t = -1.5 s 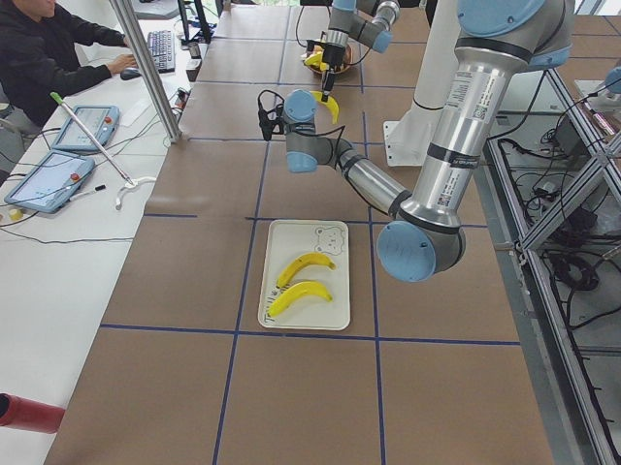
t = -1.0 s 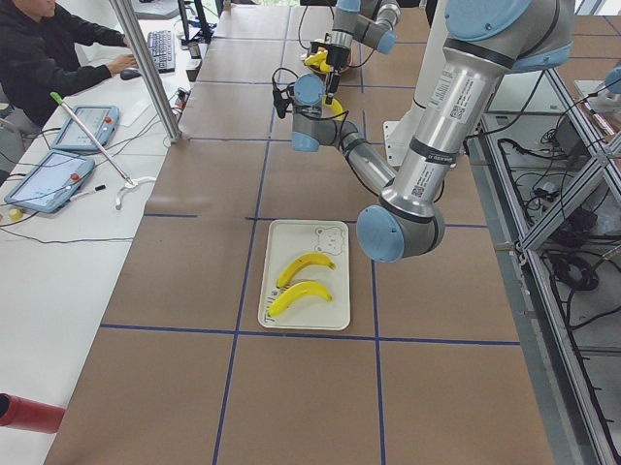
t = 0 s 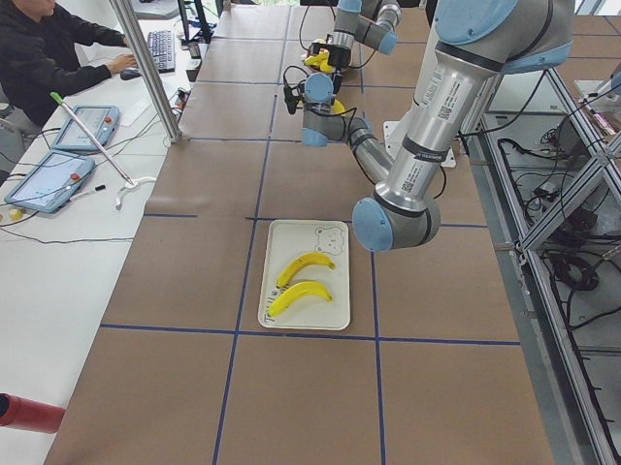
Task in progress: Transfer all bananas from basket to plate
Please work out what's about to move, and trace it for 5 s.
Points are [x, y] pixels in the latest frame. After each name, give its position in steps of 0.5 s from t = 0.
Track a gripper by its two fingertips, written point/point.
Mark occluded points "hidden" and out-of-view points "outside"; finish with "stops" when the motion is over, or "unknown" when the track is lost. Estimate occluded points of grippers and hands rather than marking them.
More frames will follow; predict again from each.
yellow banana: [329, 105] [319, 128] [309, 151] [302, 178] [304, 220] [299, 246] [297, 249] stops
robot's left gripper: [315, 110]/[312, 91] [315, 106]/[313, 97] [300, 124]/[297, 116] [291, 183]/[288, 175] [293, 227]/[290, 219] [291, 249]/[286, 238] [291, 250]/[284, 227] [294, 217]/[288, 193] [291, 196]/[284, 172] stops
robot's right gripper: [330, 106]/[328, 106] [332, 102]/[329, 102] [333, 92]/[329, 93] [330, 85]/[327, 87] [328, 85]/[326, 87] [328, 85]/[327, 87] [326, 85]/[325, 86] [325, 73]/[325, 70] [329, 54]/[326, 48] [329, 44]/[325, 39] [327, 47]/[325, 42]

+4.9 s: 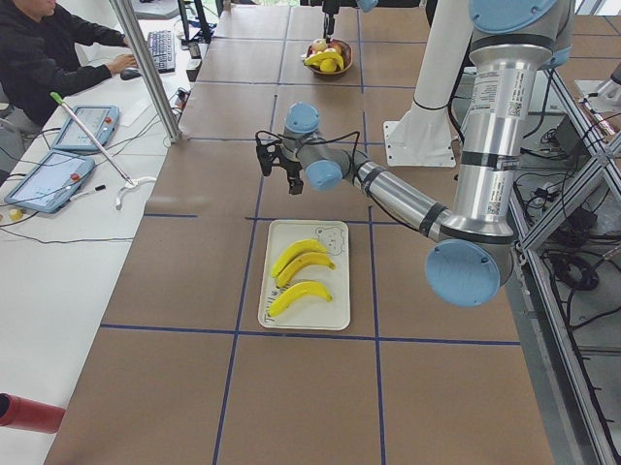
yellow banana: [322, 58] [322, 58] [322, 58] [322, 58] [323, 58] [324, 55] [324, 50] [321, 52] [314, 70] [320, 80] [325, 90]
robot's left gripper: [292, 192]/[284, 168] [291, 191]/[284, 167] [291, 191]/[284, 167] [291, 191]/[284, 167] [291, 192]/[284, 167] [291, 192]/[284, 168] [291, 192]/[284, 167] [292, 190]/[284, 166] [291, 169]/[284, 144] [298, 140]/[289, 115] [305, 121]/[297, 97]
robot's right gripper: [328, 46]/[325, 41] [325, 50]/[323, 45] [326, 55]/[324, 51] [328, 58]/[326, 53] [328, 59]/[327, 55] [328, 59]/[327, 57] [329, 54]/[328, 52] [322, 50]/[321, 49] [314, 73]/[314, 73] [323, 94]/[323, 95] [331, 103]/[330, 104]

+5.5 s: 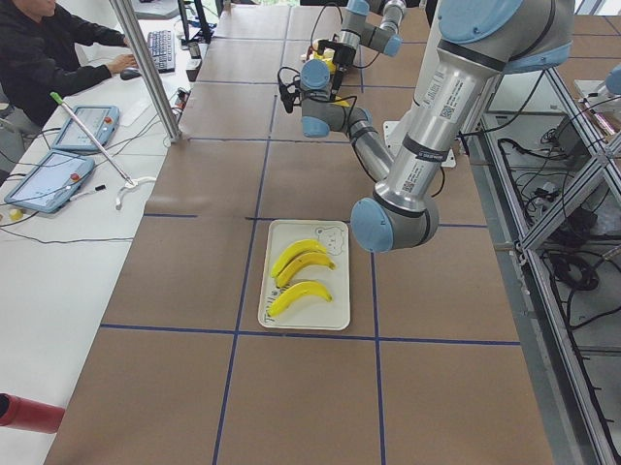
yellow banana: [330, 99] [329, 99] [328, 100] [327, 102] [324, 107] [318, 146] [311, 185] [305, 215] [304, 223] [303, 231] [303, 235]
robot's left gripper: [313, 116]/[306, 92] [320, 116]/[313, 93] [321, 113]/[315, 93] [320, 107]/[317, 99] [314, 112]/[312, 104] [297, 151]/[294, 144] [294, 204]/[292, 197] [294, 218]/[292, 211] [295, 228]/[293, 221] [296, 234]/[293, 226] [298, 232]/[292, 213]
robot's right gripper: [331, 103]/[330, 104] [331, 103]/[330, 104] [331, 103]/[330, 104] [332, 100]/[331, 103] [333, 96]/[331, 100] [332, 91]/[330, 95] [327, 85]/[326, 88] [312, 71]/[312, 71] [300, 60]/[299, 57] [293, 54]/[293, 50] [287, 39]/[286, 32]

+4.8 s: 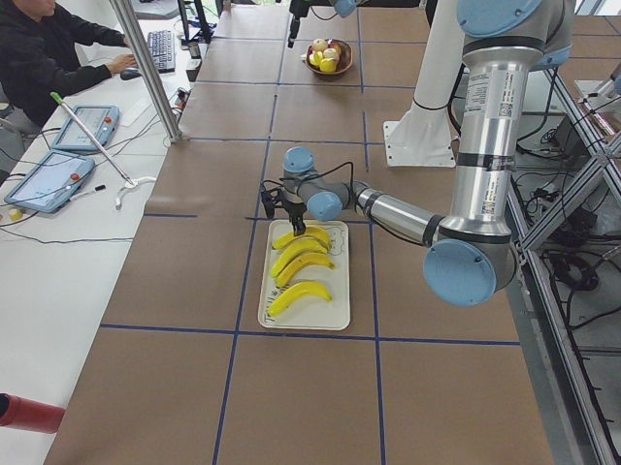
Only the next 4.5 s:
robot's left gripper: [296, 235]/[293, 223] [294, 228]/[289, 205] [271, 247]/[273, 221] [257, 294]/[263, 263] [264, 336]/[271, 301] [271, 340]/[276, 304] [271, 340]/[275, 304] [276, 344]/[279, 308] stops
robot's right gripper: [290, 48]/[290, 43] [286, 27]/[283, 18] [290, 9]/[287, 1] [306, 1]/outside [308, 4]/outside stops

